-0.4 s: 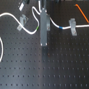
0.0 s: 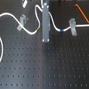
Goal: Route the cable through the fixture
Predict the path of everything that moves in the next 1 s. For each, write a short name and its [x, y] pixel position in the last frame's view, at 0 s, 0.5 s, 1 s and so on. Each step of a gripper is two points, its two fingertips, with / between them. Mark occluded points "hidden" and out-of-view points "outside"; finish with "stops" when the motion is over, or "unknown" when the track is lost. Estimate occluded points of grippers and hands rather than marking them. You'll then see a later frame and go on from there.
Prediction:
white cable: [39, 15] [41, 14] [38, 17]
robot gripper: [46, 13]/[46, 11] [46, 11]/[47, 9] [42, 12]/[43, 11]

